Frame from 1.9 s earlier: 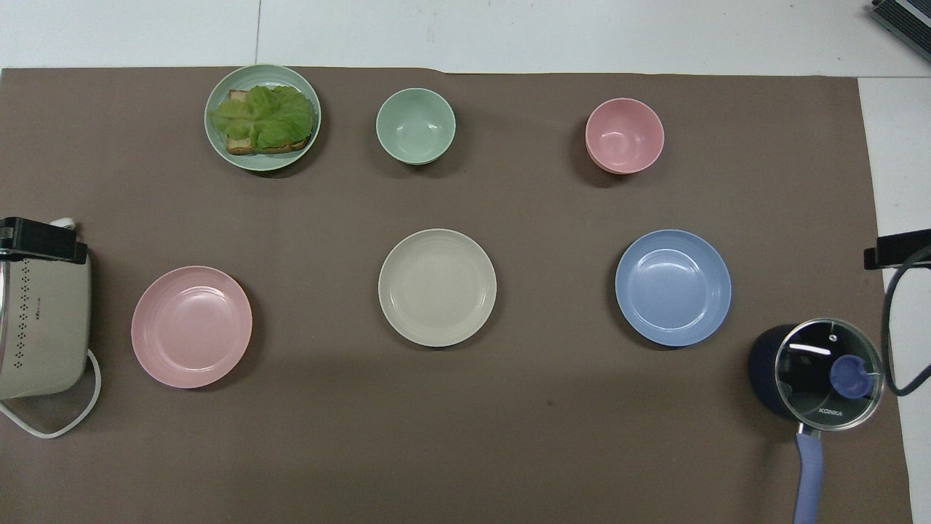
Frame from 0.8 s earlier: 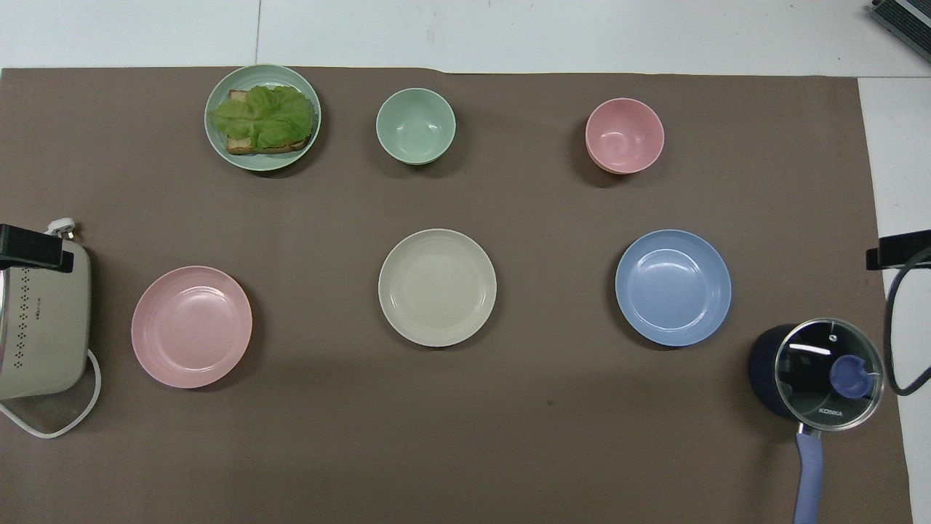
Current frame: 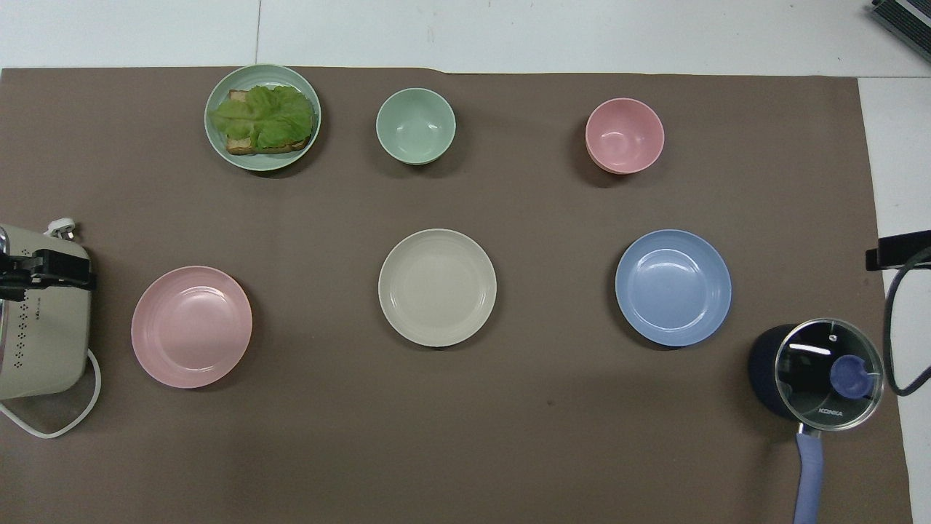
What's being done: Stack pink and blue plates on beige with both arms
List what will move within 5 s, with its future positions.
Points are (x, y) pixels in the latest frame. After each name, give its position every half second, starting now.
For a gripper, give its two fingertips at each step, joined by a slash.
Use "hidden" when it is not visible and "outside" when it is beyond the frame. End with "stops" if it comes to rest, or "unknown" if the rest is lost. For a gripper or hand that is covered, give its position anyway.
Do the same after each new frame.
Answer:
pink plate: (191, 326) (191, 326) (191, 326) (191, 326) (191, 326) (195, 322) (196, 320) (192, 319) (220, 303) (303, 288) (395, 278)
left gripper: (89, 272)/(96, 282) (126, 290)/(132, 300) (149, 297)/(152, 306) (159, 306)/(161, 315) (161, 314)/(162, 323) (154, 316)/(154, 324) (143, 315)/(142, 321) (134, 311)/(134, 317) (156, 293)/(157, 299) (244, 278)/(244, 284) (347, 270)/(346, 276)

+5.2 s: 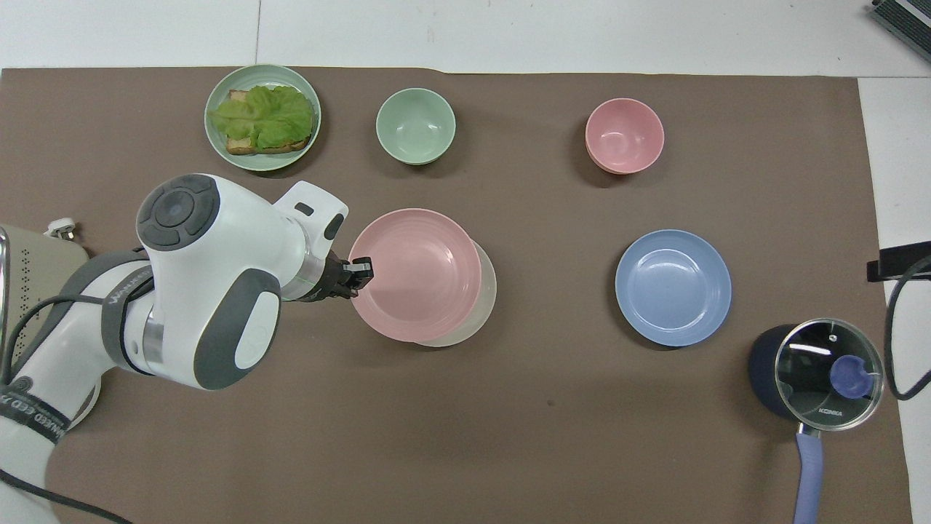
pink plate: (415, 275) (433, 282) stops
blue plate: (672, 287) (672, 287) (672, 287) (672, 287) (672, 287) (672, 287) (672, 287) (673, 286) (674, 281) (668, 272) (657, 267)
left gripper: (371, 269)/(370, 275) (397, 277)/(396, 282) (400, 279)/(399, 285) (406, 275)/(404, 285) (338, 247)/(339, 258) (230, 227)/(233, 239) (148, 224)/(153, 236) (113, 222)/(119, 235) stops
right gripper: (880, 262)/(868, 271) (880, 262)/(868, 271) (880, 262)/(868, 271) (879, 263)/(867, 272) (823, 251)/(816, 259) (758, 245)/(755, 254) (721, 252)/(721, 260) (715, 263)/(716, 271) (719, 264)/(721, 269) (718, 257)/(719, 263) (713, 248)/(714, 253)

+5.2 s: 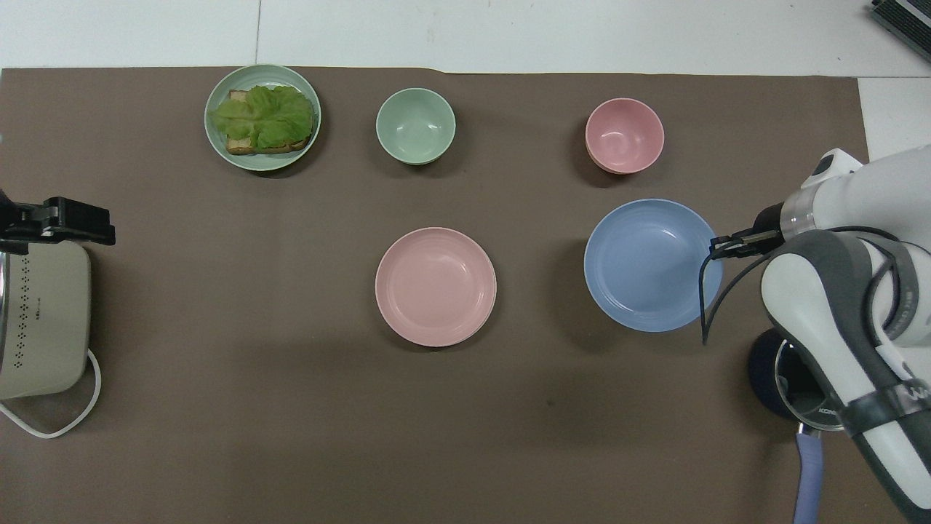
blue plate: (653, 265) (607, 275) (545, 284) (512, 282) (478, 284) (447, 286) (437, 285) stops
right gripper: (711, 245)/(713, 250) (664, 253)/(665, 259) (596, 263)/(597, 269) (560, 265)/(561, 271) (520, 271)/(521, 276) (487, 276)/(488, 282) (480, 278)/(482, 284) (520, 243)/(521, 253) (622, 222)/(621, 233) (717, 221)/(713, 232) (818, 243)/(808, 254)

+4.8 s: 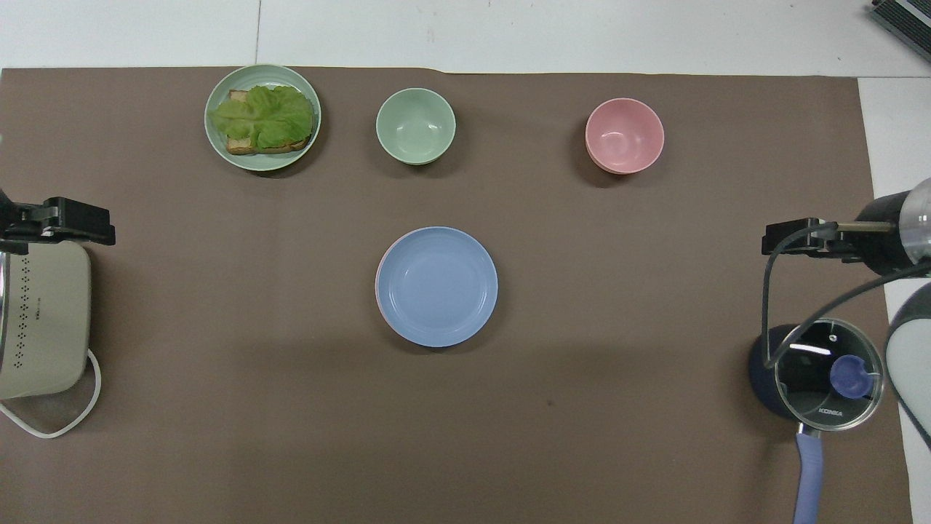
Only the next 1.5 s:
right gripper: (768, 237)/(762, 247) (896, 252)/(880, 263) (864, 255)/(851, 266) (856, 254)/(844, 265)

